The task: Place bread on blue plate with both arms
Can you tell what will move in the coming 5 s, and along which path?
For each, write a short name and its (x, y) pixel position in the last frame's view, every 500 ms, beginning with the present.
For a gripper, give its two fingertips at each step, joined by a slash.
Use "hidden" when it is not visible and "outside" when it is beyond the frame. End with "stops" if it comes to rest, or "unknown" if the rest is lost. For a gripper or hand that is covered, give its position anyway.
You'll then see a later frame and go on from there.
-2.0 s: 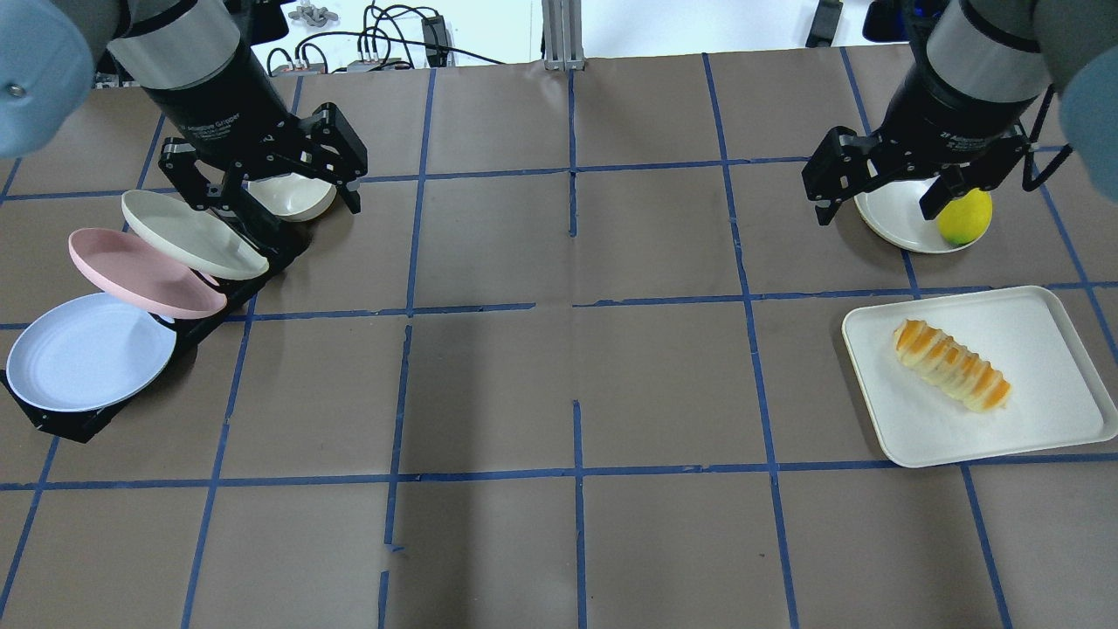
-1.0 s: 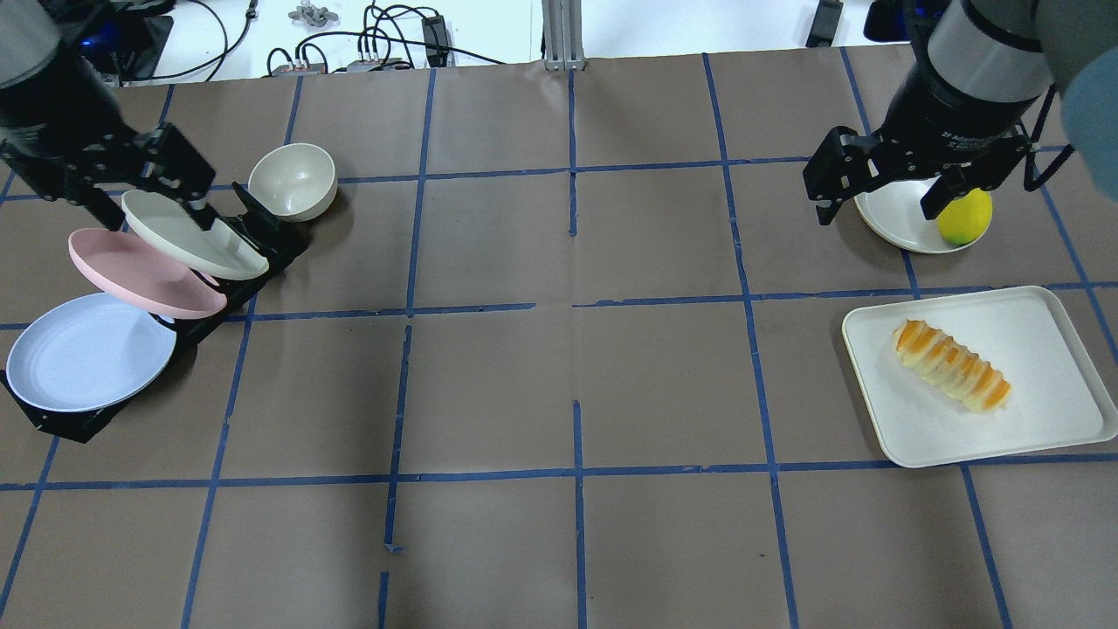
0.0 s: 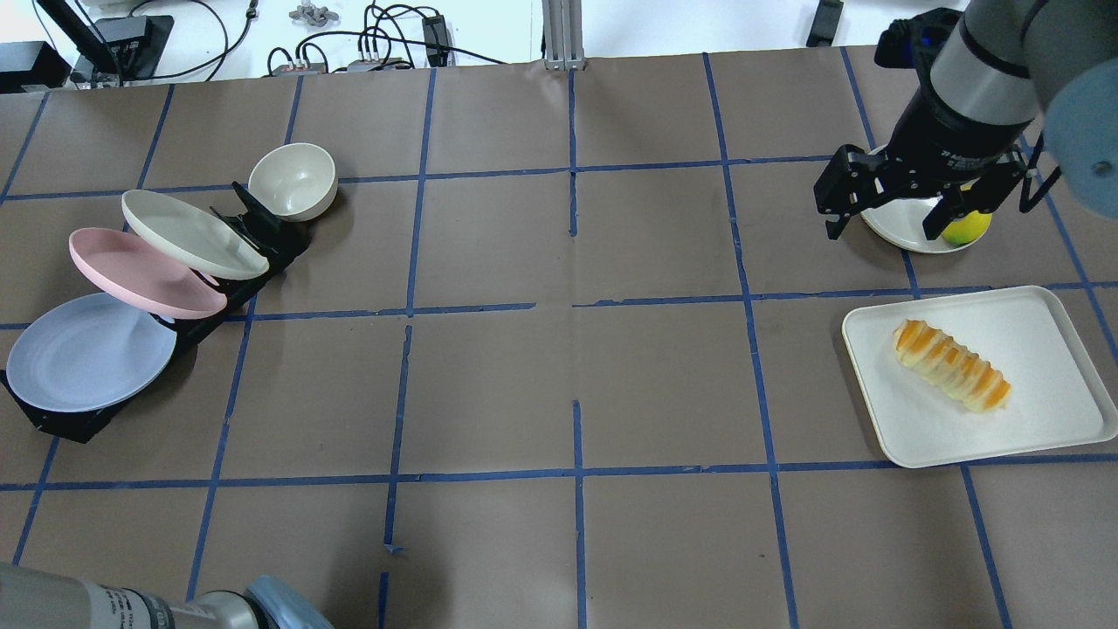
blue plate: (91, 351) (91, 351) (91, 351) (88, 349) (82, 343) (76, 338) (55, 330) (23, 321) (33, 291) (199, 232) (390, 220)
golden bread roll: (952, 365) (952, 365) (952, 365) (952, 365) (952, 365) (952, 365) (956, 361) (963, 353) (987, 320) (1002, 245) (939, 216)
robot's left gripper: outside outside (25, 276)/(48, 284) (52, 284)/(74, 291) (57, 298)/(77, 304) (59, 305)/(71, 308) (44, 295)/(45, 295) outside outside (146, 199)/(148, 198) (346, 215)/(349, 214)
robot's right gripper: (833, 232)/(924, 233) (861, 316)/(925, 293) (878, 359)/(927, 323) (910, 366)/(952, 328) (918, 368)/(956, 332) (922, 378)/(959, 341) (926, 383)/(960, 348) (936, 375)/(948, 364) (977, 325)/(987, 319) (1003, 234)/(1011, 232) (925, 210)/(935, 208)

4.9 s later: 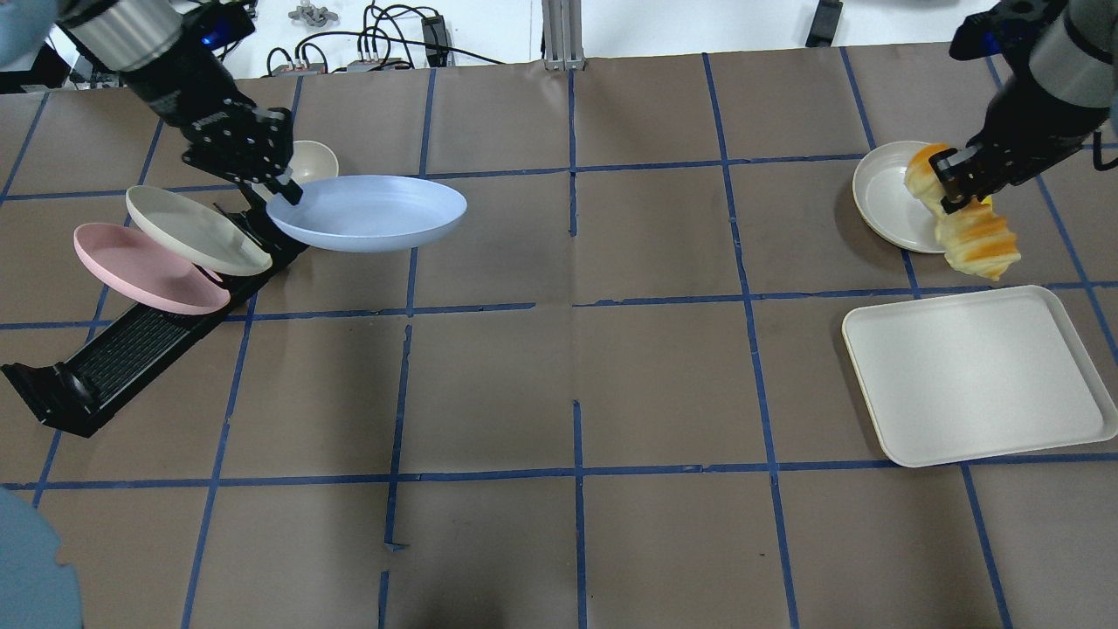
blue plate: (367, 211) (446, 241) (526, 270) (594, 296) (597, 300) stops
golden bread roll: (962, 211) (879, 226) (796, 241) (718, 256) (667, 277) (617, 298) (611, 305) (615, 309) (624, 304) stops
robot's left gripper: (300, 203)/(303, 202) (452, 232)/(454, 231) (534, 256)/(537, 254) (490, 262)/(536, 243) (353, 238)/(417, 227) (195, 172)/(273, 163) (117, 144)/(209, 132) (156, 178)/(244, 163) (163, 184)/(251, 168) (158, 175)/(246, 163) (164, 182)/(251, 170)
robot's right gripper: (948, 210)/(957, 207) (861, 219)/(870, 218) (771, 240)/(778, 239) (709, 240)/(716, 239) (641, 248)/(648, 247) (605, 279)/(610, 278) (607, 293)/(613, 292) (598, 294)/(621, 290) (581, 291)/(640, 282) (603, 235)/(668, 228) (686, 151)/(756, 144)

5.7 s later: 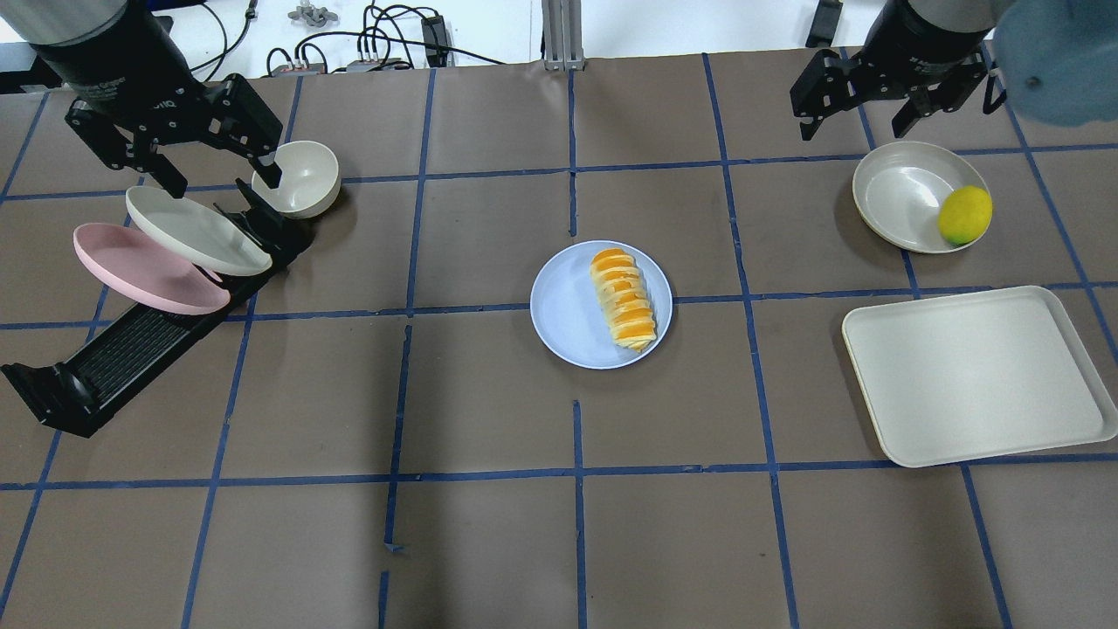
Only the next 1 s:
robot's right gripper: (807, 135)/(892, 133) (795, 201)/(884, 200) (796, 230)/(888, 225)

